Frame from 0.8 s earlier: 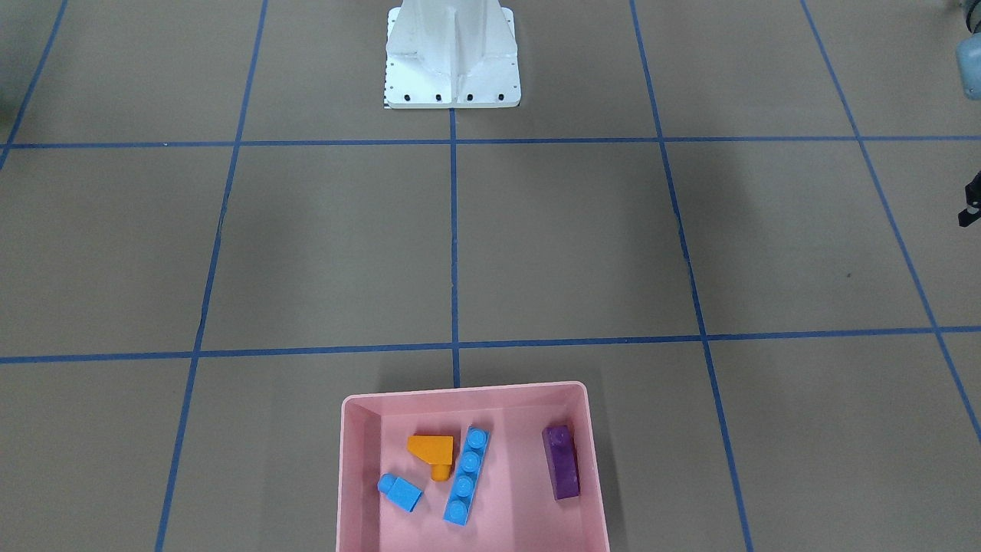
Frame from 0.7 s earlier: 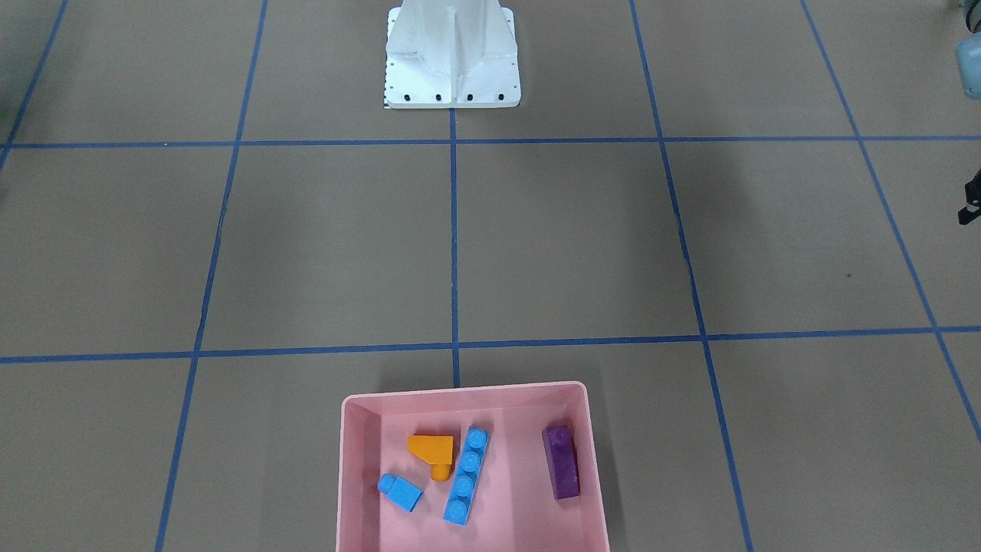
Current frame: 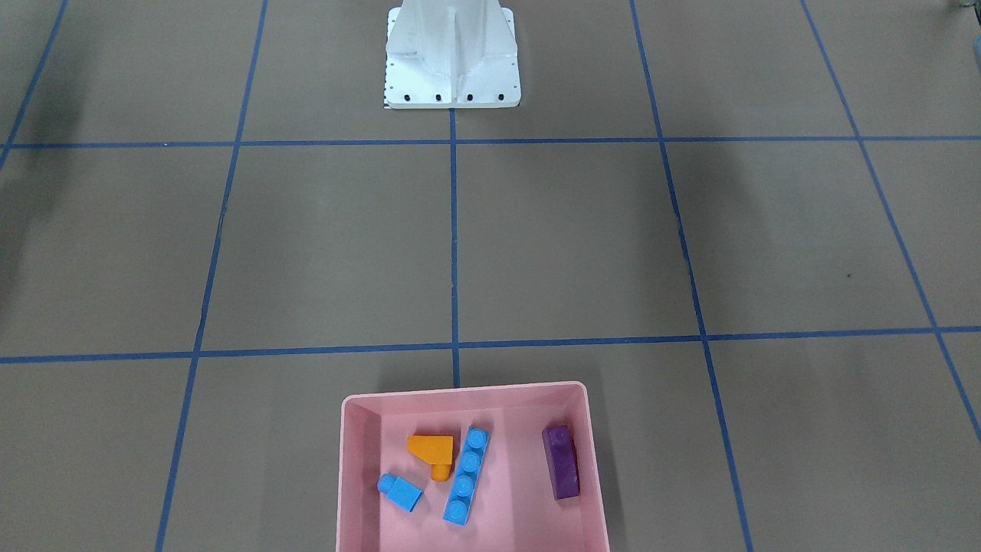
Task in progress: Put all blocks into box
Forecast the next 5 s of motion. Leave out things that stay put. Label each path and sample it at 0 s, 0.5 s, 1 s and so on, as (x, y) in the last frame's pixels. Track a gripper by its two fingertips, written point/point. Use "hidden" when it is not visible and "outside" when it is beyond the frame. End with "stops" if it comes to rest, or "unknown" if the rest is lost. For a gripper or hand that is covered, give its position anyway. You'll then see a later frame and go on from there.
green block: hidden hidden (36, 337) (166, 397) (297, 457) (394, 480) (458, 464) (521, 448) stops
robot's right gripper: outside (8, 245)/outside (57, 321)/(25, 325) (174, 392)/(143, 392) (321, 455)/(292, 451) (439, 468)/(411, 462) (498, 441)/(471, 435) (552, 432)/(479, 415) (513, 431)/(435, 414) (349, 401)/(266, 395) (91, 341)/(6, 349)

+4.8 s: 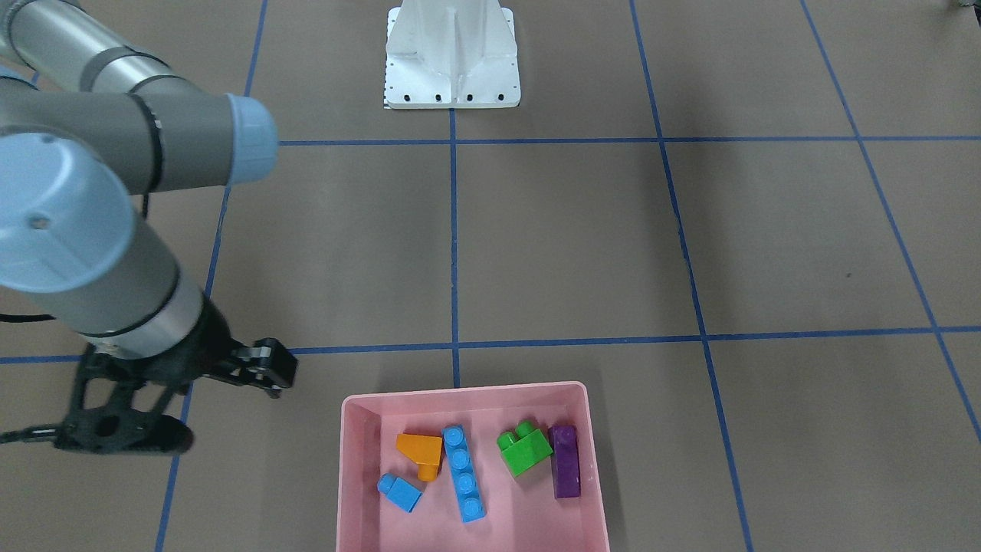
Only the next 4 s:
robot's right gripper: (205, 374)/(121, 376) outside outside outside stops

